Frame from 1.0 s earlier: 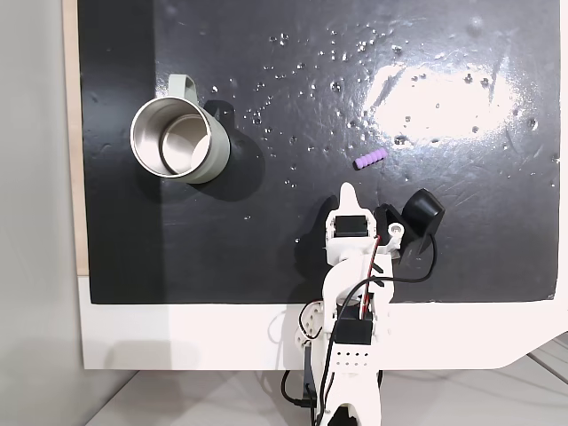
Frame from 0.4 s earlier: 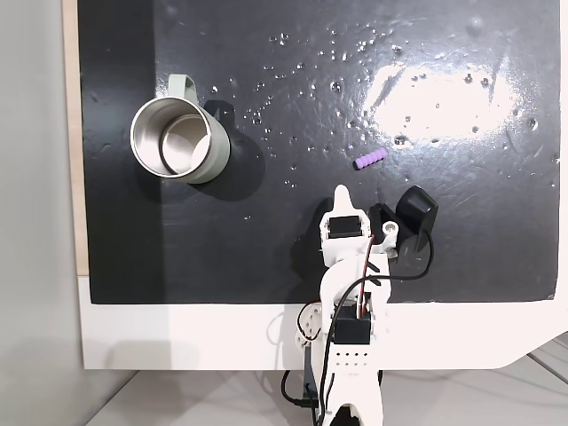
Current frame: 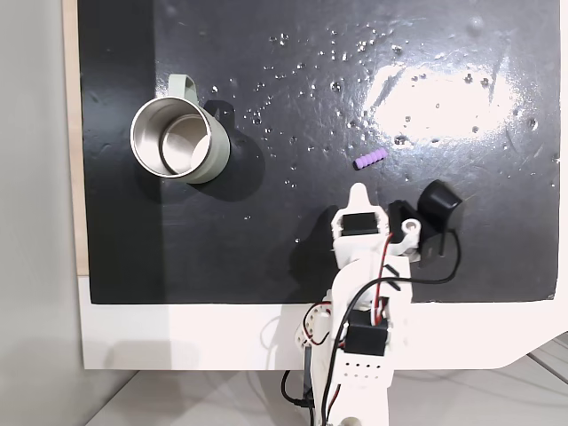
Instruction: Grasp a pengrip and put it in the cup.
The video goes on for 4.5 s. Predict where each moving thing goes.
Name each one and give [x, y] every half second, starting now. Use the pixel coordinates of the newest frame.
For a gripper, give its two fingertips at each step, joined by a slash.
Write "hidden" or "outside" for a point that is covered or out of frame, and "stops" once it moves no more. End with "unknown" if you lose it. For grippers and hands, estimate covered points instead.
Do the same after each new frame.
gripper: [365, 186]/[365, 186] [390, 164]/[387, 141] [382, 173]/[374, 142] [386, 173]/[379, 145] [379, 171]/[373, 152] [376, 171]/[376, 168] [316, 160]/[315, 158] [237, 138]/[236, 135] [190, 138]/[188, 136] [182, 135]/[166, 115]

